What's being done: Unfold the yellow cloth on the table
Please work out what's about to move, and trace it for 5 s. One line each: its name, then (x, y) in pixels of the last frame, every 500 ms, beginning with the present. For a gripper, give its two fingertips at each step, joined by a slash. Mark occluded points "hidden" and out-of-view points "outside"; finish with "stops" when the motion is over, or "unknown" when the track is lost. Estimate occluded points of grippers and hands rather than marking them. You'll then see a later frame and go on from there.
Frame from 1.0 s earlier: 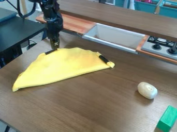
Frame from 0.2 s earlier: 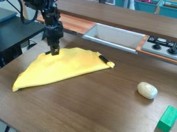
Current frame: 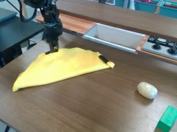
yellow cloth: (61, 66) (61, 66) (61, 66) (61, 66) (60, 65) (60, 64) (61, 63) (62, 65) (63, 68) (65, 72) (68, 80)
black robot gripper: (55, 52)/(52, 49) (54, 52)/(51, 49) (51, 56)/(50, 52) (51, 56)/(49, 53) (50, 54)/(49, 52) (51, 50)/(50, 49) (53, 48)/(53, 46) (56, 57)/(56, 55) (58, 72)/(59, 69) (54, 89)/(56, 86) (56, 101)/(60, 97)

